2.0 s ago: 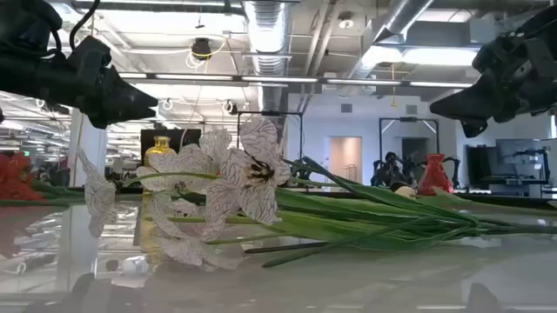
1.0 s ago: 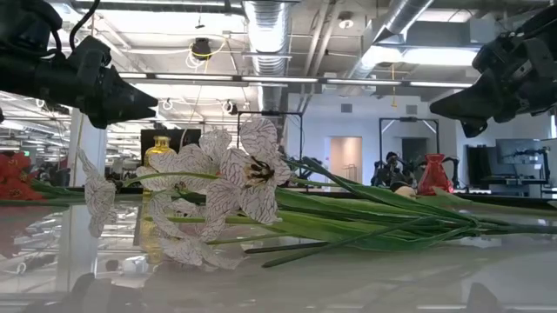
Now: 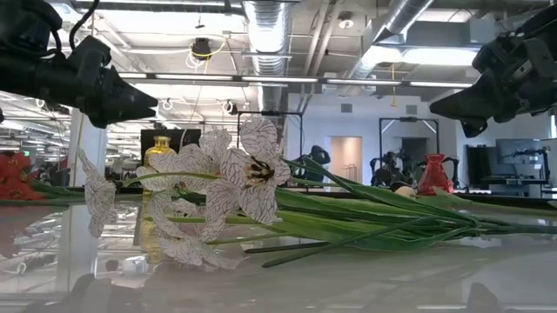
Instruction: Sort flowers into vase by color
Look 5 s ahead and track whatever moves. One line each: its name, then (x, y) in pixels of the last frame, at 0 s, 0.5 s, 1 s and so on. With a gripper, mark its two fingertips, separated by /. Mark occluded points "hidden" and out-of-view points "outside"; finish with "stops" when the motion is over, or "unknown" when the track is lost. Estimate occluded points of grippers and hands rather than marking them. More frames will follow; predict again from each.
small red flower bunch: hidden hidden hidden hidden hidden hidden hidden hidden (239, 141) (315, 82) (390, 55)
robot's left gripper: (155, 113)/(156, 105) (155, 117)/(157, 98) (160, 102)/(156, 80) (176, 91)/(171, 79) (183, 63)/(172, 49) (183, 84)/(174, 74) (181, 96)/(171, 88) (181, 96)/(172, 88) (180, 97)/(171, 88) (176, 112)/(167, 102) (176, 117)/(177, 110)
robot's right gripper: (432, 113)/(431, 115) (432, 113)/(431, 115) (426, 99)/(425, 100) (404, 90)/(404, 92) (353, 112)/(353, 113) (336, 166)/(335, 166) (323, 191)/(323, 189) (324, 210)/(324, 207) (315, 185)/(315, 185) (353, 111)/(353, 112) (405, 79)/(406, 79)

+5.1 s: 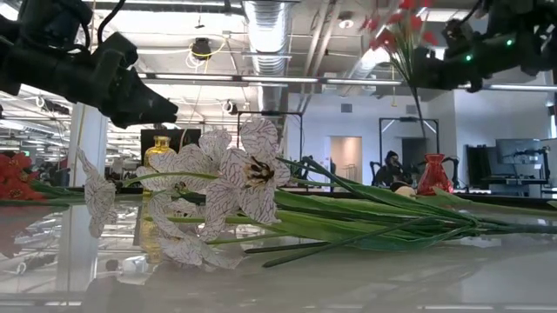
small red flower bunch: (404, 52) (413, 67) (408, 84) (406, 106) (405, 115) stops
robot's left gripper: (176, 117)/(177, 110) (176, 118)/(176, 111) (176, 118)/(176, 110) (176, 118)/(176, 110) (176, 119)/(175, 112) (176, 117)/(170, 106) (148, 122)/(156, 117) (96, 142)/(107, 145) (65, 159)/(77, 168) (48, 186)/(62, 193) (43, 200)/(51, 203)
robot's right gripper: (410, 84)/(410, 84) (421, 99)/(422, 99) (416, 112)/(417, 112) (417, 124)/(424, 124) (423, 124)/(435, 123) (393, 63)/(393, 80) (380, 64)/(373, 86) (360, 99)/(349, 109) (359, 96)/(345, 106) stops

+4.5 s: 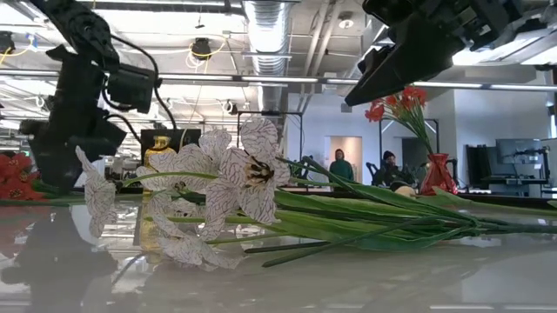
small red flower bunch: (30, 183) (27, 183) (22, 177) (57, 145) (129, 118) (150, 129) (152, 129) (144, 118) (182, 97) (321, 42) (421, 12)
robot's left gripper: (48, 186)/(62, 193) (43, 200)/(51, 203) (54, 192)/(55, 192) (112, 147)/(112, 147) (195, 95)/(195, 94) (212, 107)/(213, 106) (211, 106)/(211, 105) (210, 107)/(210, 105) (219, 86)/(217, 66) (212, 71)/(207, 53) (212, 68)/(206, 52)
robot's right gripper: (361, 95)/(346, 104) (358, 92)/(344, 102) (359, 93)/(344, 102) (351, 85)/(336, 93) (294, 52)/(284, 30) (237, 95)/(231, 67) (231, 107)/(225, 86) (231, 106)/(230, 105) (269, 118)/(269, 118) (384, 29)/(384, 29) (437, 40)/(437, 40)

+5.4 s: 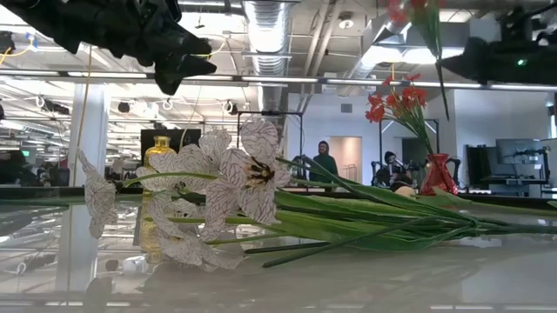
small red flower bunch: (427, 28) (429, 20) (429, 11) (426, 2) hidden hidden hidden hidden hidden hidden (372, 10)
robot's left gripper: (215, 66)/(210, 51) (215, 65)/(211, 50) (221, 51)/(215, 34) outside outside outside outside (299, 2)/(299, 2) (297, 6)/(297, 6) (293, 25)/(294, 22) (235, 63)/(234, 56)
robot's right gripper: (436, 64)/(436, 64) (434, 83)/(434, 83) (435, 26)/(435, 26) outside outside outside outside outside outside outside (341, 56)/(341, 56)

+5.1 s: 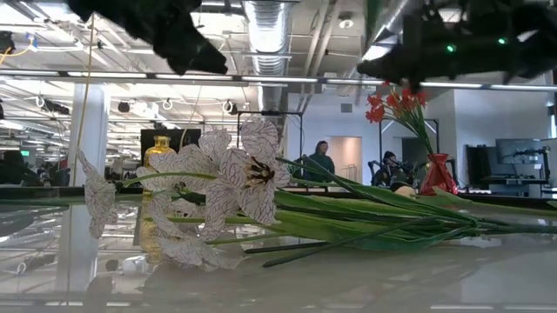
small red flower bunch: (372, 10) (396, 39) (441, 57) (445, 60) (446, 59) (442, 70) (438, 97) (433, 106) (453, 113) stops
robot's left gripper: (225, 70)/(223, 62) (189, 60)/(184, 50) (182, 57)/(175, 47) (182, 57)/(175, 46) (182, 57)/(175, 47) (182, 53)/(175, 42) (182, 54)/(175, 43) (182, 55)/(175, 44) (182, 53)/(173, 41) (181, 56)/(172, 45) (180, 56)/(170, 46)
robot's right gripper: (356, 69)/(357, 69) (404, 109)/(405, 109) (439, 123)/(441, 123) (441, 123)/(442, 123) (439, 118)/(441, 118) (435, 132)/(437, 132) (432, 136)/(438, 136) (416, 146)/(434, 144) (431, 151)/(447, 149) (457, 125)/(481, 144) (542, 122)/outside

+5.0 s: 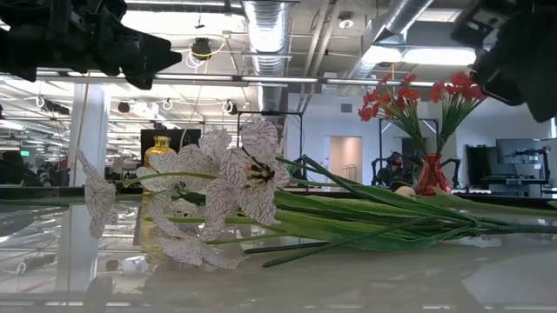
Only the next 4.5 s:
small red flower bunch: hidden hidden hidden hidden hidden hidden (464, 78) (420, 29) (436, 23) (439, 53)
robot's right gripper: (542, 122)/outside outside outside outside outside outside (416, 55)/(417, 56) (403, 45)/(403, 45) (440, 51)/(440, 51) (438, 69)/(439, 69)

